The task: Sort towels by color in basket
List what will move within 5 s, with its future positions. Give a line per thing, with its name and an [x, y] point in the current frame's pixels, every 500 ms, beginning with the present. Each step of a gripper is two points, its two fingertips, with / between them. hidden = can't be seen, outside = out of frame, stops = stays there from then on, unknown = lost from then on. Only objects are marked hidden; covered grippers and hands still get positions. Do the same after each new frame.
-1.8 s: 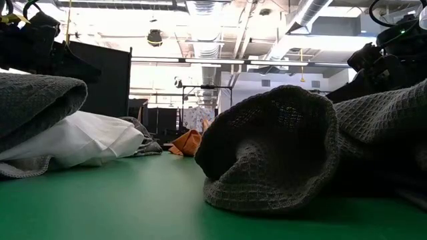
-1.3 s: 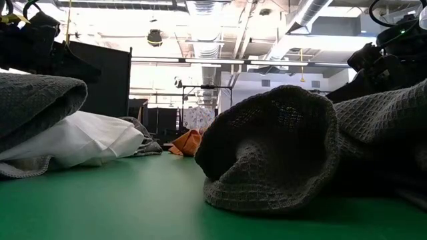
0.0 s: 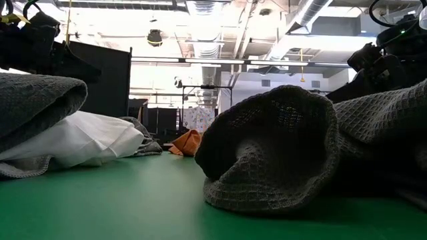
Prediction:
right gripper: [322, 100]/[327, 104] [322, 100]/[327, 104] [320, 99]/[326, 103] [318, 98]/[324, 101] [316, 96]/[323, 99] [330, 70]/[330, 46] [326, 40]/[326, 10] [265, 19]/[270, 5] [200, 45]/[206, 38] [200, 109]/[211, 108] [204, 142]/[213, 144]

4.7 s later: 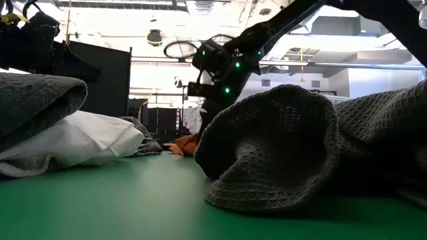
orange towel: [195, 145] [198, 145] [203, 127] [208, 107] [237, 74] [274, 44] [287, 74] [294, 92] hidden hidden hidden
right gripper: [200, 139]/[213, 141] [207, 145]/[213, 146] [209, 112]/[214, 113] [210, 73]/[215, 75] [236, 36]/[241, 37] [270, 12]/[275, 13] [279, 47]/[284, 48] [283, 90]/[289, 91] [279, 113]/[290, 115] [272, 103]/[287, 104] [266, 84]/[276, 85]

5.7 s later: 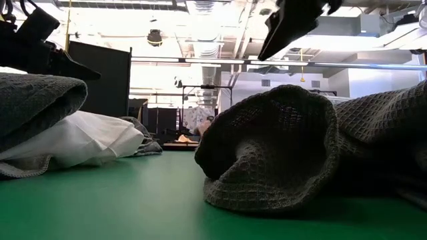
dark gray waffle towel: [312, 148] [312, 148] [312, 149] [308, 150] [297, 146] [286, 142] [281, 103] [278, 56] [282, 50] [290, 72] [298, 93]
left gripper: [101, 75]/[98, 78] [102, 68]/[100, 71] stops
right gripper: [258, 58]/[262, 60] [276, 19]/[292, 53] [306, 107]/[335, 113] [307, 114]/[338, 120] [290, 108]/[311, 113] [274, 103]/[284, 105] [272, 65]/[280, 67] [274, 20]/[282, 21] [279, 18]/[286, 19] [285, 45]/[292, 46] [291, 72]/[297, 73]

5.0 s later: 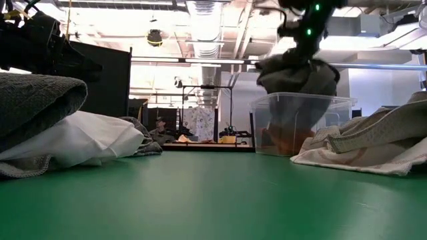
dark gray waffle towel: [298, 93] [296, 115] [293, 122] [291, 123] stops
gray checked towel: [125, 137] [125, 137] [125, 137] [125, 137] [125, 137] [125, 137] [125, 137] [128, 138] [136, 131] [149, 105] [161, 65]
left gripper: [102, 67]/[100, 70] [102, 67]/[100, 71] [102, 67]/[99, 74] [102, 66]/[99, 74] [99, 66]/[99, 76] [104, 77]/[103, 81] [120, 106]/[111, 109] [124, 132]/[114, 131] [140, 130]/[133, 130] [158, 87]/[153, 90] [157, 19]/[151, 21]
right gripper: [291, 72]/[297, 73] [295, 101]/[301, 103] [297, 117]/[303, 119] [292, 116]/[303, 118] [286, 112]/[302, 114] [282, 90]/[296, 92] [277, 63]/[287, 71] [274, 54]/[282, 64] [270, 52]/[277, 62] [267, 52]/[274, 63] [265, 47]/[271, 58]

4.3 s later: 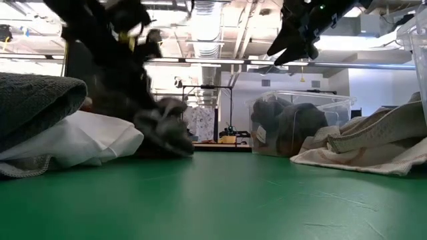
orange towel: [288, 145] [288, 145] [288, 145] [288, 145] [288, 145] [286, 145] [280, 146] [274, 147] stops
dark gray waffle towel: [290, 123] [290, 123] [290, 123] [290, 123] [289, 123] [287, 124] [280, 124] [272, 124] stops
gray checked towel: [144, 121] [156, 81] [171, 52] [185, 41] [196, 34] [208, 32] [213, 30] [215, 27] [231, 44] [255, 69] [263, 91]
clear plastic bin with label: [300, 124] [300, 124] [300, 124] [300, 124] [300, 124] [298, 125] [291, 124] [283, 123] stops
left gripper: [159, 115]/[153, 117] [158, 46]/[151, 48] [157, 5]/[150, 7] outside outside outside outside outside [215, 5]/[212, 9] [254, 35]/[251, 39] [267, 74]/[264, 78]
right gripper: [268, 54]/[275, 65] [265, 49]/[272, 60] [269, 53]/[275, 63] [287, 71]/[292, 78] [298, 90]/[303, 94] [293, 107]/[297, 109] [281, 98]/[285, 101] [268, 84]/[272, 87] [284, 60]/[287, 62] [292, 55]/[296, 57] [292, 52]/[295, 54]

